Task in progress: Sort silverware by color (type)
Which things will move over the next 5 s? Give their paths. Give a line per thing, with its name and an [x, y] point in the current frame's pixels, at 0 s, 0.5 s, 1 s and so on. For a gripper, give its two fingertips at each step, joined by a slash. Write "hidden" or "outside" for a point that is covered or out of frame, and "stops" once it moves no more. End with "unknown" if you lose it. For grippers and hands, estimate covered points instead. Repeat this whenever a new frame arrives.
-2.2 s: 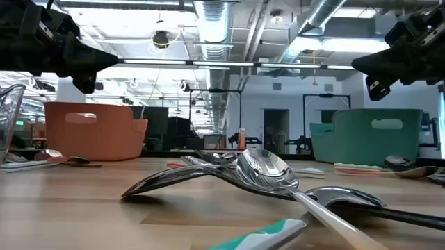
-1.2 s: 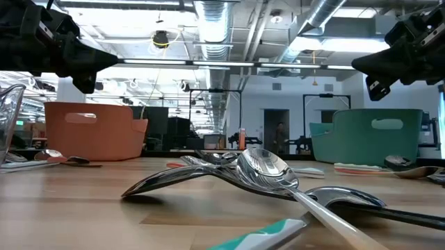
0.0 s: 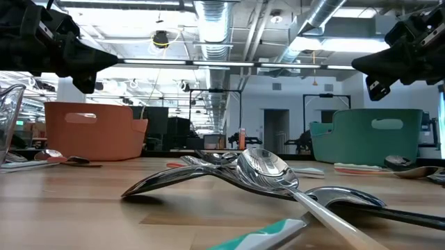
orange plastic basket: [95, 131] [95, 131] [90, 130] [84, 129] stops
spoon with orange and white handle: [51, 157] [51, 157] [53, 157] [62, 159] [67, 160] stops
all-metal spoon: [416, 167] [416, 167] [416, 167] [416, 167] [416, 167] [416, 167] [416, 167] [416, 167] [416, 167] [414, 163] [398, 139]
spoon with two-tone handle: [382, 172] [382, 172] [382, 172] [382, 172] [382, 172] [382, 172] [382, 172] [382, 172] [382, 172] [384, 169] [379, 161]
robot's left gripper: [117, 63]/[117, 62] [121, 55]/[121, 55] [124, 67]/[124, 67] [135, 51]/[135, 51] [120, 38]/[120, 38] [56, 119]/[56, 119] [59, 116]/[59, 116] [90, 78]/[90, 78] [113, 69]/[115, 66] [113, 81]/[116, 78] [115, 84]/[117, 82]
robot's right gripper: [354, 67]/[352, 70] [354, 67]/[352, 70] [341, 63]/[340, 67] [347, 57]/[347, 61] [325, 35]/[326, 38] [363, 74]/[365, 77] [417, 114]/[418, 115] [434, 144]/outside [404, 168]/[430, 167] [417, 181]/[422, 181] [376, 131]/[377, 131]

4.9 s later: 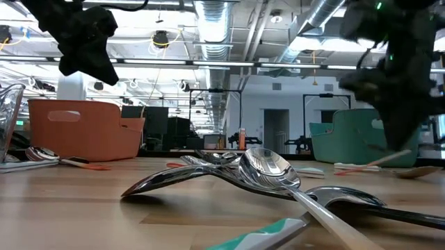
all-metal spoon: [405, 147] [369, 108] [343, 90] [361, 112] hidden hidden hidden hidden hidden hidden hidden
spoon with two-tone handle: [391, 158] [343, 171] [332, 173] stops
spoon with white handle: [389, 169] [389, 169] [389, 169] [389, 169] [389, 169] [389, 169] [389, 169] [389, 169] [389, 169] [315, 106] [249, 44]
robot's left gripper: [115, 84]/[117, 82] [116, 84]/[118, 81] [156, 63]/[158, 59] [160, 55]/[163, 49] [159, 63]/[165, 56] [157, 42]/[162, 36] [132, 61]/[136, 56] [128, 66]/[134, 58] [129, 65]/[135, 57] [141, 55]/[148, 45] [171, 14]/outside
robot's right gripper: [392, 146]/[393, 146] [350, 101]/[350, 101] [335, 86]/[335, 86] [352, 117]/[356, 117] [333, 113]/[343, 115] [304, 80]/[313, 87] [342, 120]/[352, 123] [376, 162]/[392, 159] [373, 176]/[381, 175] [305, 128]/[306, 128] [228, 25]/[228, 27]

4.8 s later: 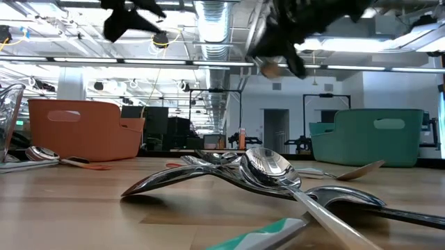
spoon with white handle: [259, 58] [234, 22] [225, 7] [227, 7] [229, 7] [199, 27] [129, 61] [74, 89] [77, 96] [72, 100] hidden
robot's left gripper: [162, 29]/[167, 16] [175, 3]/outside outside outside outside [192, 3]/[192, 2] [126, 38]/[127, 37] [103, 74]/[104, 74] [101, 82]/[104, 82] [98, 82]/[101, 83] [91, 82]/[106, 83]
robot's right gripper: [243, 54]/[244, 55] [214, 5]/[214, 6] outside outside outside [220, 16]/[220, 27] [226, 36]/[228, 48] [232, 52]/[235, 62] [237, 59]/[240, 69] [239, 63]/[242, 72] [241, 64]/[244, 75]

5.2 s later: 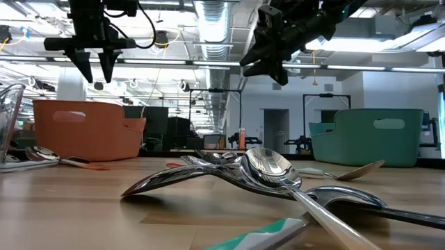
robot's left gripper: [92, 81]/[107, 82] [107, 69]/[121, 68] [159, 42]/[168, 35] [163, 40]/[171, 33] [159, 35]/[166, 27] [160, 40]/[167, 35] [158, 45]/[164, 38] [143, 28]/[150, 19] [142, 34]/[149, 25] [143, 41]/[151, 33] [140, 45]/[149, 37]
robot's right gripper: [241, 64]/[244, 75] [242, 67]/[245, 78] [254, 87]/[258, 94] [245, 83]/[249, 90] [261, 119]/[268, 123] [259, 119]/[266, 121] [251, 127]/[256, 129] [244, 132]/[242, 132] [250, 151]/[248, 150] [258, 162]/[256, 161] [282, 156]/[281, 157]

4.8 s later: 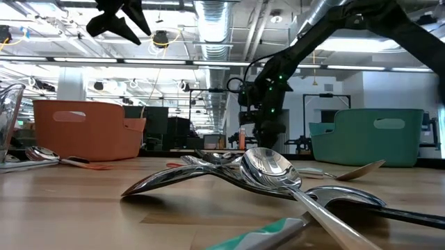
utensil with white handle: [256, 158] [261, 140] [255, 94] [248, 47] [242, 1] [229, 5] [216, 8] [205, 11] [200, 8] [198, 10] [175, 37]
robot's left gripper: [141, 44]/[150, 36] [140, 45]/[149, 37] [163, 51]/[171, 40] [172, 40]/[178, 27] outside outside outside outside [189, 0]/outside outside [169, 41]/[169, 40]
robot's right gripper: [267, 162]/[266, 162] [272, 138]/[272, 139] [252, 92]/[252, 95] [238, 42]/[237, 46] outside outside/[215, 3] [209, 9]/[209, 12] [207, 12]/[207, 15] [200, 4]/[201, 6] [200, 7]/[201, 10] [226, 42]/[231, 49]

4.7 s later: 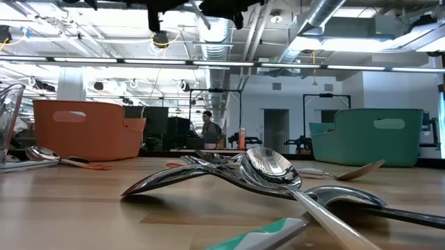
utensil with white handle: [198, 12] [159, 55] [120, 97] hidden hidden hidden hidden hidden hidden hidden hidden
spoon with red and white handle: hidden hidden hidden hidden hidden hidden hidden hidden hidden [259, 131] [222, 78]
robot's left gripper: outside [134, 73]/[135, 73] [115, 94]/[116, 93] [103, 112]/[114, 111] [135, 61]/[144, 54] [138, 54]/[146, 46] [139, 55]/[148, 47] [141, 61]/[151, 54] [140, 63]/[149, 55] [141, 62]/[150, 54] [145, 56]/[153, 47]
robot's right gripper: [201, 8]/[203, 14] [235, 58]/[240, 65] [229, 50]/[232, 57] [240, 64]/[243, 67] [255, 113]/[258, 114] [261, 142]/[261, 142] [267, 148]/[266, 147] [272, 164]/[270, 163] [276, 165]/[276, 165] [272, 135]/[272, 135] [227, 82]/[227, 83]

